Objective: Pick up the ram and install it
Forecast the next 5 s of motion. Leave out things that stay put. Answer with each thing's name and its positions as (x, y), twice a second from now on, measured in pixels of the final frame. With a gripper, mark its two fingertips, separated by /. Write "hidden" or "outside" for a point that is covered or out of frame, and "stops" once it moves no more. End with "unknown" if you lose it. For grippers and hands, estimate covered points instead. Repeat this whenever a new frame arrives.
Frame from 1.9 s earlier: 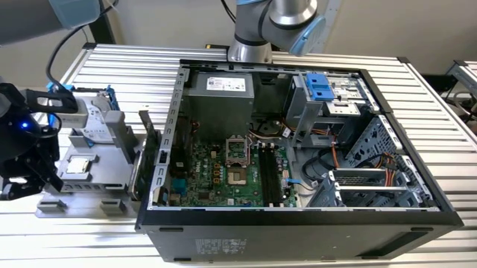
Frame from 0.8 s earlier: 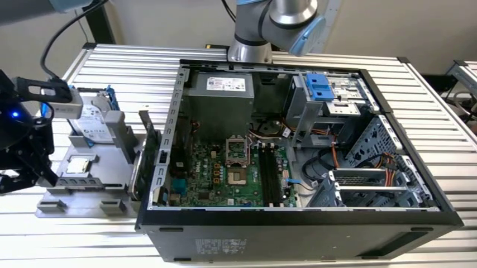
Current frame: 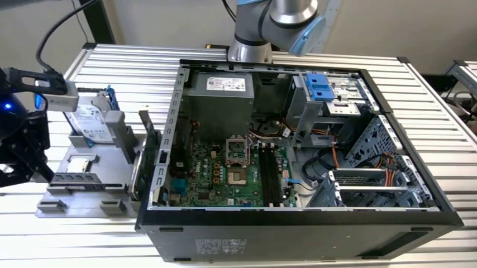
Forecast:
RAM stick: (55, 179) (53, 175) (51, 172) (48, 169) (46, 166) (44, 163) (42, 159) (40, 155) (39, 150) (40, 141) (39, 136)
gripper: (45, 179)/(45, 179) (42, 176)/(42, 176) (39, 173)/(39, 173) (36, 170)/(36, 170) (33, 168)/(33, 168) (30, 165)/(30, 165) (27, 162)/(27, 162) (25, 158)/(25, 158) (25, 152)/(25, 152) (28, 145)/(28, 145) (29, 137)/(29, 137)

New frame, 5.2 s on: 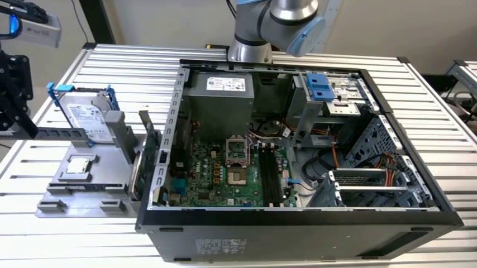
RAM stick: (38, 134) (36, 129) (34, 125) (32, 122) (32, 120) (35, 120) (45, 120) (53, 120) (61, 120) (71, 120) (80, 120)
gripper: (28, 135)/(28, 135) (24, 130)/(24, 130) (21, 126)/(21, 126) (19, 123)/(19, 123) (18, 122)/(18, 122) (23, 122)/(23, 122) (32, 122)/(32, 122) (40, 122)/(40, 122) (50, 122)/(50, 122) (61, 122)/(61, 122) (70, 122)/(70, 122)

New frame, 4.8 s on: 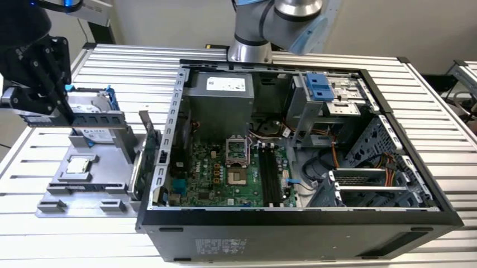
RAM stick: (76, 120) (87, 120) (97, 120) (108, 120) (118, 121) (129, 121) (140, 121) (151, 121) (163, 121) (173, 121) (182, 121)
gripper: (67, 122)/(67, 122) (75, 122)/(75, 122) (85, 122)/(85, 122) (98, 123)/(98, 123) (108, 123)/(108, 123) (119, 123)/(119, 123) (130, 123)/(130, 123) (143, 123)/(143, 123) (154, 123)/(154, 123) (163, 123)/(163, 123) (173, 123)/(173, 123)

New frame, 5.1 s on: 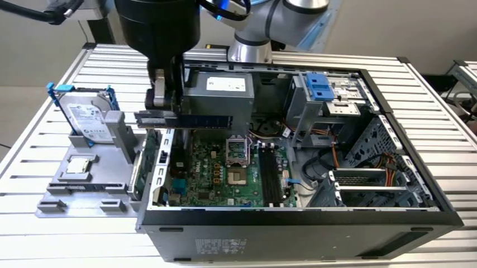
RAM stick: (184, 121) (195, 121) (203, 121) (212, 121) (222, 121) (234, 122) (247, 122) (259, 122) (274, 122) (288, 122) (303, 122)
gripper: (175, 123)/(175, 123) (185, 123)/(185, 123) (195, 123)/(195, 123) (204, 123)/(204, 123) (215, 124)/(215, 124) (225, 124)/(225, 124) (236, 124)/(236, 124) (250, 124)/(250, 124) (263, 124)/(263, 124) (277, 124)/(277, 124) (292, 124)/(292, 124)

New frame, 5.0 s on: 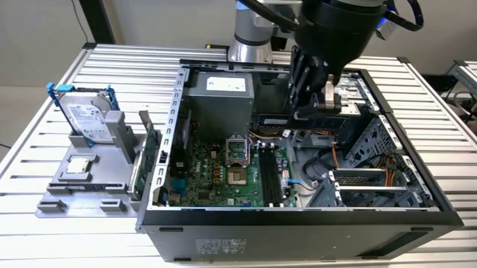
RAM stick: (303, 122) (311, 122) (319, 123) stops
gripper: (292, 124)/(292, 124) (306, 124)/(306, 124) stops

